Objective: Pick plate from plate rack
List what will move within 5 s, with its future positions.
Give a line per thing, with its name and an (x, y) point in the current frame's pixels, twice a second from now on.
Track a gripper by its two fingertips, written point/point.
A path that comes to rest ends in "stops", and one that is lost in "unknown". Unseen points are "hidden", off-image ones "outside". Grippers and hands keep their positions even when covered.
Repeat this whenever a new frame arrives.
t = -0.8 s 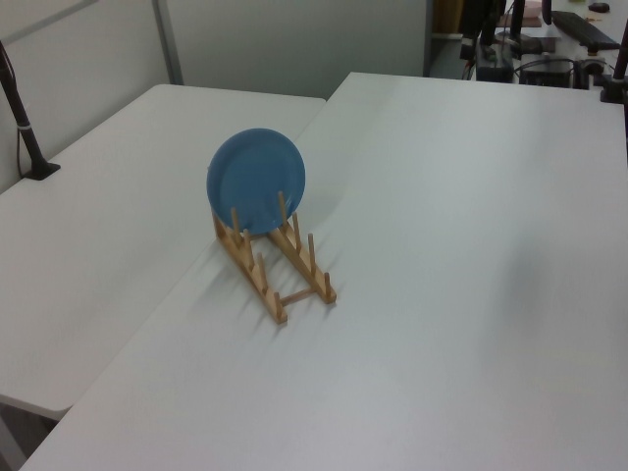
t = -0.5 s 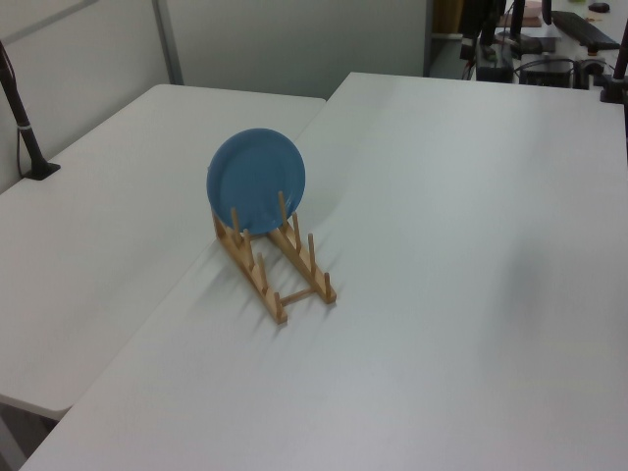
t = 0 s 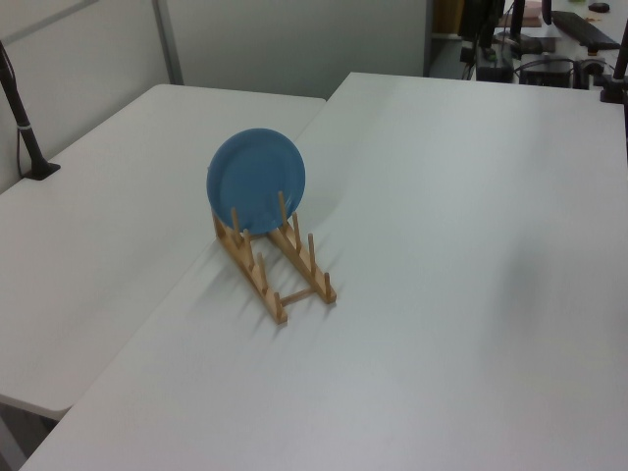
blue plate: (256, 181) (256, 181) (256, 181) (256, 181) (256, 181) (256, 181) (256, 178) (254, 171) (269, 136) (334, 121) (417, 145)
gripper: (483, 47)/(466, 61) (467, 50)/(460, 66) (381, 47)/(369, 63) (325, 80)/(308, 96) (308, 123)/(293, 142) (295, 140)/(285, 152) (289, 146)/(288, 148) (289, 149)/(288, 150) (291, 98)/(290, 100) (356, 91)/(355, 93) (441, 101)/(441, 102)

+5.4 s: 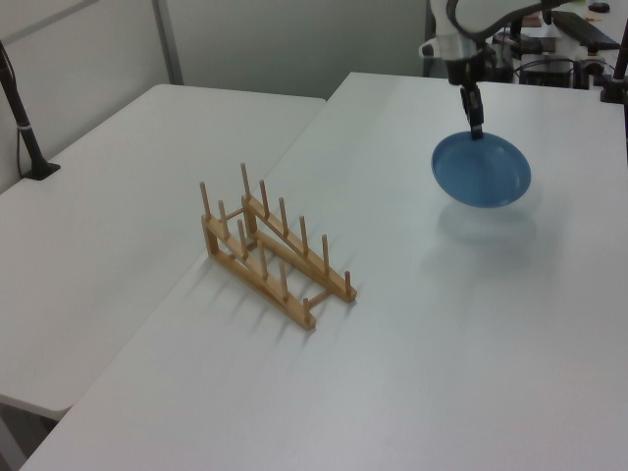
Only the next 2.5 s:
blue plate: (481, 170) (482, 194) (478, 200) stops
gripper: (478, 138)/(478, 139) (479, 164)/(479, 165) (474, 161)/(476, 169) (467, 107)/(460, 123) (481, 67)/(460, 85) (515, 38)/(495, 57)

